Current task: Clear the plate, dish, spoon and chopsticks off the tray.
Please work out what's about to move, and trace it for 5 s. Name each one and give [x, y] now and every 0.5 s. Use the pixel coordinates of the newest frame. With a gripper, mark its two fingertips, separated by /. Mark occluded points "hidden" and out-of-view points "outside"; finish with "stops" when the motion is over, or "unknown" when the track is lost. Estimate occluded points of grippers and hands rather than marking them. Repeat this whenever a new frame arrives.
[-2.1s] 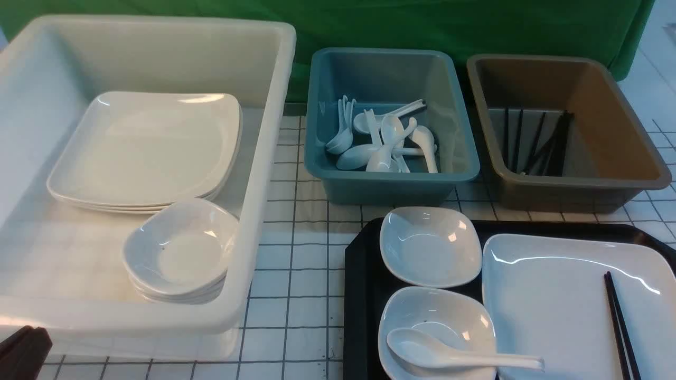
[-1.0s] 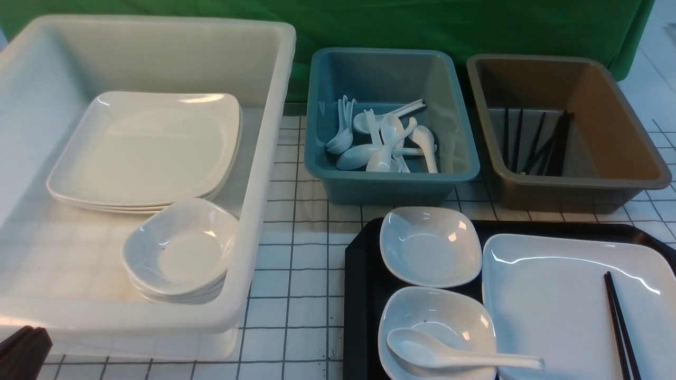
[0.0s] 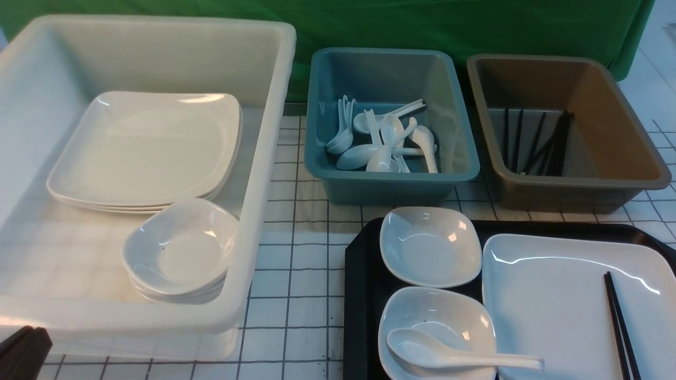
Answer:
black chopsticks: [623, 331] [622, 331] [620, 331] [619, 331] [594, 212] [568, 93] [554, 109] [539, 125] [525, 141] stops
robot's left gripper: [37, 336]/[38, 336] [37, 336]/[38, 336] [37, 336]/[38, 336] [37, 336]/[38, 336] [37, 336]/[38, 336] [37, 336]/[38, 336] [37, 336]/[38, 336] [34, 335]/[35, 336] [28, 335]/[29, 336] outside outside
robot's right gripper: outside outside [635, 378]/outside outside [639, 270]/[656, 269] [558, 48]/[574, 48] [558, 118]/[562, 118] outside outside outside outside

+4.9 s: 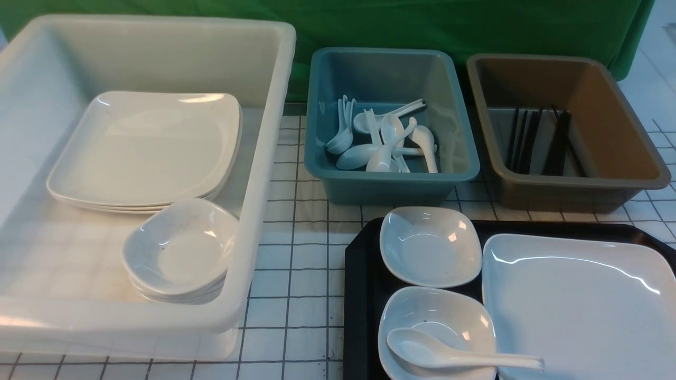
white soup spoon: [452, 353] [452, 353] [452, 353] [452, 353] [452, 352] [441, 300] [392, 99] [376, 135] [372, 150] [376, 151] [378, 151]
robot's left gripper: outside [157, 239]/[158, 239] [405, 292]/[406, 293] [516, 318]/[531, 357] [529, 341]/outside [542, 322]/[545, 331] outside outside [320, 75]/[360, 72] [366, 256]/[367, 256] [393, 284]/[412, 298]

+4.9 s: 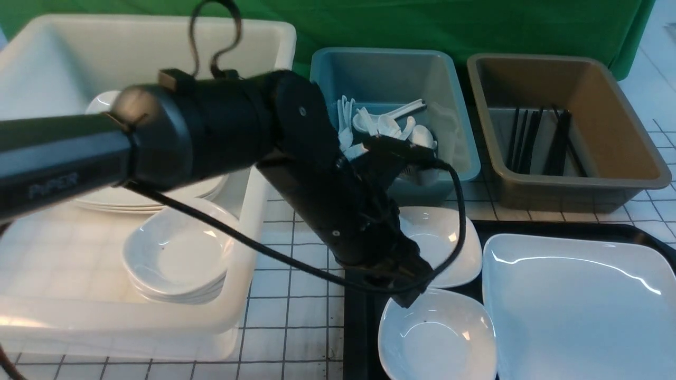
small white dish: [437, 337] [437, 339] [440, 347] [260, 217] [130, 142] [162, 224] [175, 242] [182, 243] stops
robot's left gripper: [397, 285]/[412, 294] [383, 283]/[409, 304] [407, 321]/[411, 324] [352, 142]/[353, 143] [66, 127]/[67, 126] [118, 228]/[122, 226] [95, 214]/[135, 197] [299, 166]/[301, 166] [431, 272]/[436, 283] [447, 260]/[463, 301] [436, 268]/[445, 295]

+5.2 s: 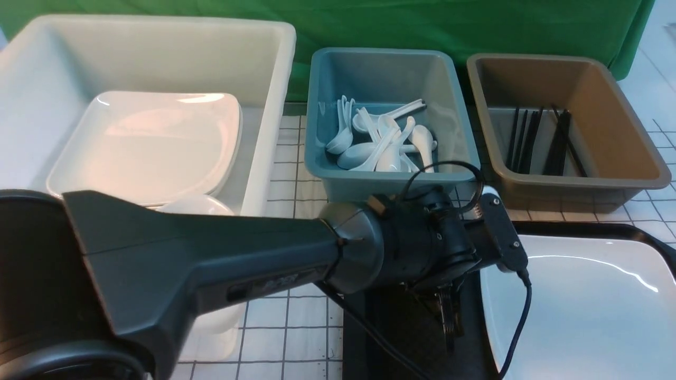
small white dish: hidden [418, 144] [282, 191] [157, 235] [165, 236] [172, 236] [179, 237] stops
large white square plate: [586, 316] [586, 316] [586, 316] [586, 316] [586, 316] [586, 316] [586, 316] [586, 316] [588, 314] [607, 302] [613, 281]
robot's left gripper: [433, 279]/[435, 286] [453, 188]/[455, 190] [168, 94]/[170, 96] [178, 213]/[180, 213] [200, 222]/[213, 225] [235, 160]/[280, 157] [450, 342]/[451, 342] [471, 371]/[514, 375] outside [522, 378]/[529, 378] [543, 311]/[545, 311]

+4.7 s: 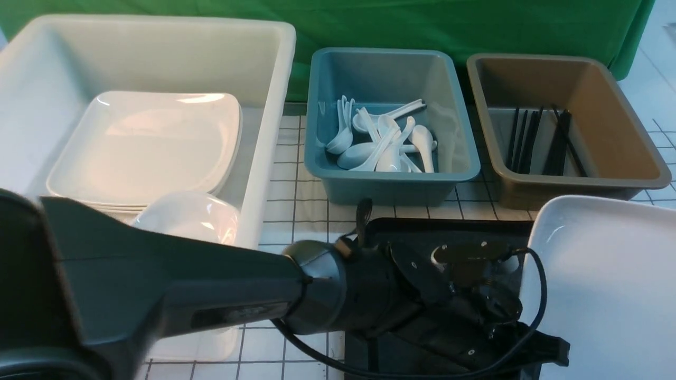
large white square plate: [618, 296] [609, 269] [538, 149] [198, 38] [101, 57] [112, 90] [130, 118] [139, 135] [145, 146] stops
robot's left gripper: [529, 370]/[532, 371] [517, 256]/[520, 256] [427, 134]/[429, 133] outside outside [40, 122]/[41, 121] [43, 139]/[53, 131] outside/[13, 71] [77, 25]/[77, 25] [224, 39]/[225, 39] [228, 35]/[228, 35]

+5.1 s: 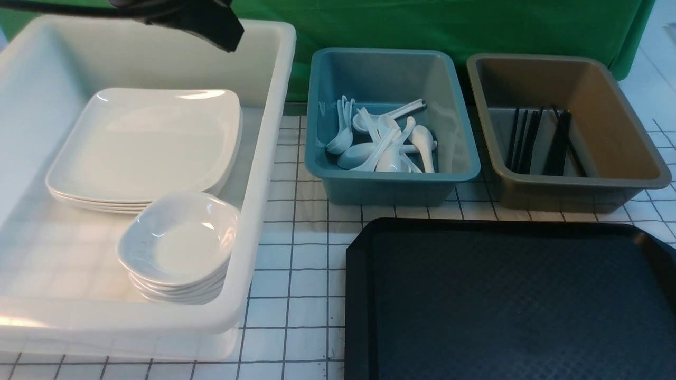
robot's left gripper: [234, 34]/[235, 34] [266, 29]/[266, 29] [265, 29]/[266, 29] [248, 54]/[248, 54] [109, 192]/[110, 193] [111, 270]/[112, 270] [78, 247]/[79, 247] [67, 265]/[68, 265] [3, 321]/[5, 321] [7, 334]/[8, 334] [15, 334]/[16, 334]

